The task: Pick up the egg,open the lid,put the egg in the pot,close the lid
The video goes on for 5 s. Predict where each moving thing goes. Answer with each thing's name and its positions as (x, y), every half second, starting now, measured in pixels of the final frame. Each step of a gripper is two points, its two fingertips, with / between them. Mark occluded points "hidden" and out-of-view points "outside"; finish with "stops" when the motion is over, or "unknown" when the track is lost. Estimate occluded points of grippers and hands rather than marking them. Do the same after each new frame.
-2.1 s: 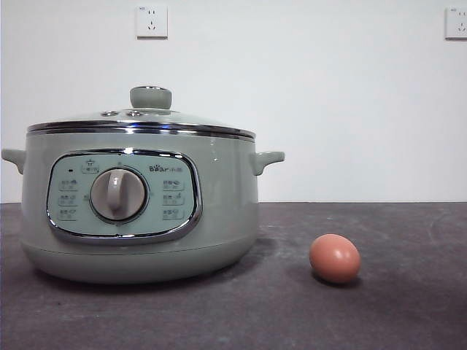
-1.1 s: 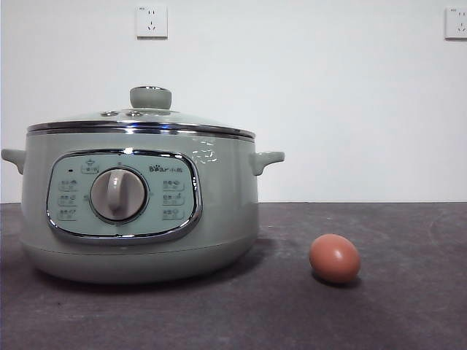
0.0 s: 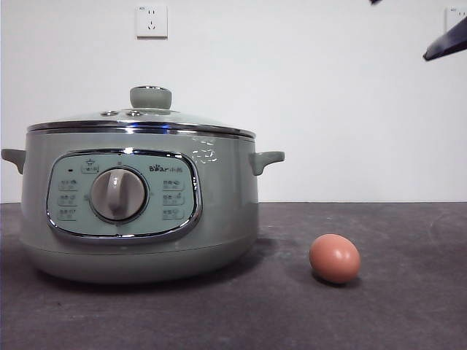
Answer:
brown egg: (335, 259) (335, 259) (337, 246) (363, 170) (427, 80) (438, 81) (428, 73) (308, 28) (183, 82) hidden hidden
glass pot lid: (142, 118) (142, 118) (142, 118) (142, 118) (142, 118) (142, 118) (142, 117) (93, 15) hidden hidden hidden
left gripper: outside outside outside outside (116, 77)/(160, 53) (131, 107)/(178, 104) (135, 107)/(179, 108) outside outside outside outside
right gripper: (372, 3)/(425, 58) (300, 170)/(374, 189) (301, 249)/(360, 248) (333, 182)/(381, 186) (394, 93)/(442, 102) (406, 96)/(456, 105) (393, 86)/(442, 96) (281, 30)/(317, 53) (160, 87)/(194, 100) (137, 171)/(174, 177) (133, 184)/(184, 188)

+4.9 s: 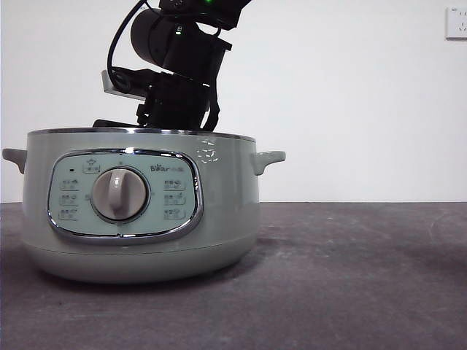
glass pot lid: hidden hidden (90, 15) (129, 81) (147, 113) (143, 116) stops
left gripper: outside outside outside (124, 62)/(168, 65) (141, 101)/(184, 105) (136, 105)/(179, 108) (134, 107)/(177, 111) outside outside (44, 13)/(51, 6) outside
right gripper: (133, 190)/(184, 193) (133, 144)/(186, 148) outside outside outside outside outside outside outside (382, 12)/(389, 19) (382, 12)/(389, 19)

